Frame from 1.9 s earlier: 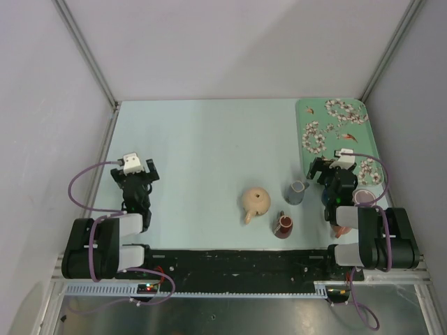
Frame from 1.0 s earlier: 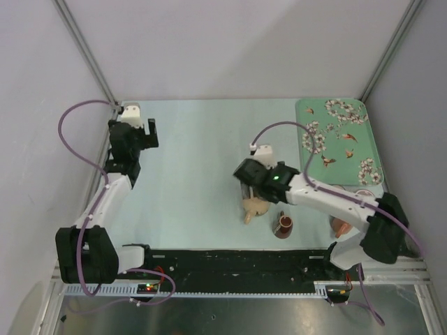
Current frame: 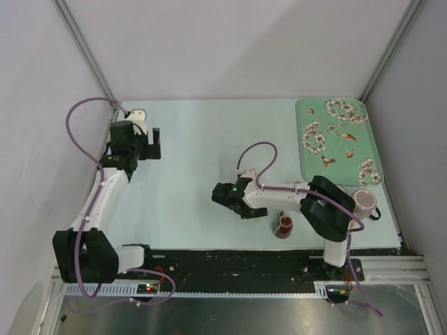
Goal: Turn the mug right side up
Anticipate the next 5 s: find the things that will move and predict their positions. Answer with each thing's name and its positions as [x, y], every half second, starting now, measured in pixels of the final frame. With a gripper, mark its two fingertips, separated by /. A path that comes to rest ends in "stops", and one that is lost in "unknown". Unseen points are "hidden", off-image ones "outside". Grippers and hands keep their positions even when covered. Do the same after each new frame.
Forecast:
beige round mug: hidden hidden hidden hidden [251, 159] [248, 141] [246, 135] [243, 133] [238, 132] [229, 129] [221, 153]
robot's left gripper: [134, 148]/[158, 148] [137, 148]/[161, 149] [149, 149]/[170, 152] [153, 151]/[173, 153] [191, 158]/[205, 157] [182, 119]/[194, 143] [203, 116]/[206, 140] [220, 120]/[221, 136] [224, 120]/[223, 134] [221, 119]/[221, 121] [217, 133]/[217, 135]
robot's right gripper: [254, 213]/[265, 211] [257, 208]/[264, 207] [257, 197]/[260, 196] [258, 196]/[261, 196] [248, 178]/[251, 179] [243, 160]/[246, 161] [240, 153]/[243, 154] [237, 152]/[239, 154] [231, 154]/[233, 155] [222, 150]/[224, 152] [222, 147]/[232, 155]

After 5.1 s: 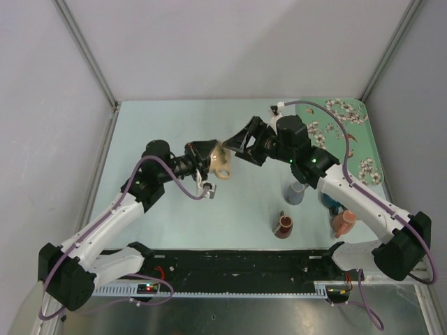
beige round mug: [219, 159] [200, 174] [198, 182] [197, 182] [207, 174] [235, 158] [295, 120] [309, 108] [314, 108] [317, 112] [318, 112]
robot's left gripper: [217, 143]/[217, 145] [204, 159]/[204, 161] [197, 165]/[197, 167] [198, 166]/[198, 168] [198, 161]/[198, 163] [192, 136]/[196, 163] [176, 133]/[188, 156] [170, 130]/[183, 152] [170, 127]/[183, 149] [170, 127]/[184, 149] [166, 130]/[183, 151]
robot's right gripper: [223, 144]/[235, 153] [233, 170]/[251, 162] [222, 198]/[227, 173] [209, 186]/[212, 168] [208, 180]/[209, 178] [239, 160]/[241, 159] [300, 122]/[303, 122] [314, 106]/[316, 106] [316, 110]/[320, 110] [315, 117]/[334, 117] [317, 120]/[339, 129]

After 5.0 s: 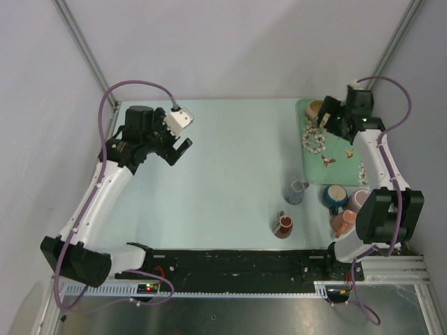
brown striped mug: [283, 226] [283, 226] [281, 225] [277, 223] [270, 218] [253, 190] [236, 162] [230, 158] [222, 158] [208, 162] [199, 173]
robot's left gripper: [165, 132]/[183, 152] [174, 150]/[190, 172] [178, 162]/[192, 185] [177, 163]/[191, 186] [178, 164]/[192, 187] [204, 174]/[212, 194] [212, 141]/[218, 163] [219, 155]/[221, 170] [222, 166]/[222, 167] [198, 173]/[197, 173] [192, 181]/[191, 182]
robot's right gripper: [313, 123]/[334, 132] [275, 180]/[301, 181] [278, 211]/[296, 213] [283, 218]/[287, 218] [271, 208]/[271, 208] [249, 168]/[249, 168] [239, 148]/[239, 148] [233, 145]/[233, 145] [228, 148]/[236, 143] [244, 182]/[259, 160] [218, 192]/[225, 168]

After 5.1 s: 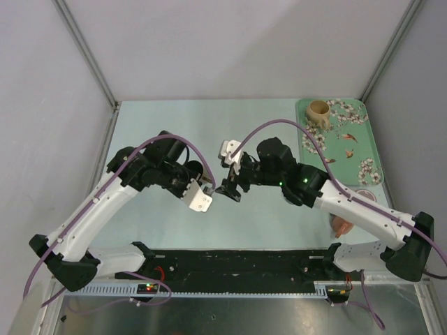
brown striped mug: [198, 174] [198, 172] [197, 172] [212, 166] [279, 134] [300, 130] [316, 127] [312, 132] [312, 131] [317, 133] [318, 133]
robot's left gripper: [192, 182]/[191, 183] [194, 182]/[194, 182] [193, 183]/[192, 184] [198, 163]/[189, 191] [195, 142]/[193, 173] [191, 138]/[192, 167] [191, 135]/[193, 163] [192, 131]/[194, 159] [192, 127]/[194, 155] stops
robot's right gripper: [215, 189]/[222, 166] [205, 180]/[208, 167] [206, 176]/[207, 175] [217, 179]/[218, 178] [285, 140]/[286, 140] [330, 133]/[330, 133] [320, 130]/[321, 130] [318, 136]/[318, 135] [318, 135]/[319, 135] [320, 145]/[327, 140] [332, 136]/[354, 129]

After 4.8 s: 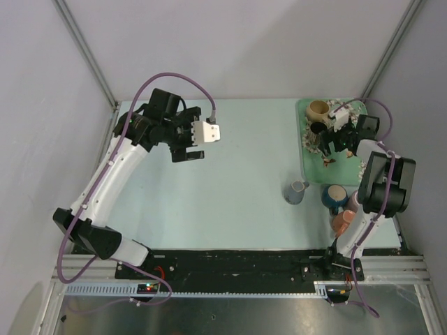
grey-blue mug: [295, 193] [295, 193] [296, 193] [296, 195] [288, 196] [256, 171] [231, 151] [228, 149] [216, 147] [203, 168] [200, 175]
robot's left gripper: [190, 127]/[192, 155] [182, 134]/[192, 160] [176, 154]/[193, 173] [170, 154]/[188, 174] [170, 155]/[187, 175] [195, 161]/[207, 180] [213, 139]/[219, 157] [220, 154]/[220, 155] [213, 151]/[213, 152] [196, 183]/[196, 184] [194, 184]/[194, 185]
robot's right gripper: [320, 146]/[337, 136] [330, 131]/[353, 135] [297, 176]/[316, 186] [295, 187]/[308, 194] [289, 193]/[291, 194] [249, 155]/[250, 154] [229, 131]/[230, 130] [223, 129]/[224, 128] [239, 147]/[252, 133] [233, 180]/[239, 156] [213, 186]/[217, 168]

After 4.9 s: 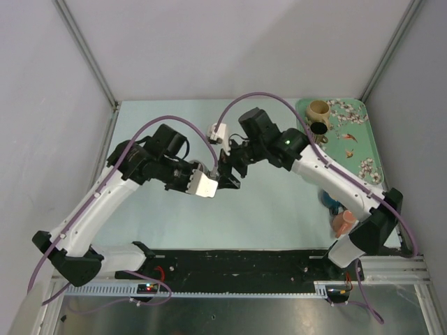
grey-blue mug: [200, 175] [202, 173] [203, 170] [205, 166] [204, 168] [204, 168] [206, 169] [210, 167] [214, 167] stops
robot's left gripper: [194, 184]/[194, 185] [194, 186]/[194, 187] [194, 183]/[194, 184] [192, 182]/[192, 183] [191, 184]/[191, 185] [193, 189]/[193, 190] [198, 181]/[198, 182] [207, 178]/[207, 178] stops
robot's right gripper: [217, 186]/[220, 166] [204, 183]/[207, 170] [208, 178]/[210, 167] [208, 174]/[208, 173] [206, 178]/[209, 166] [212, 187]/[217, 168] [213, 188]/[217, 169] [227, 185]/[231, 164] [229, 179]/[233, 156] [220, 179]/[221, 159] [217, 175]/[218, 161]

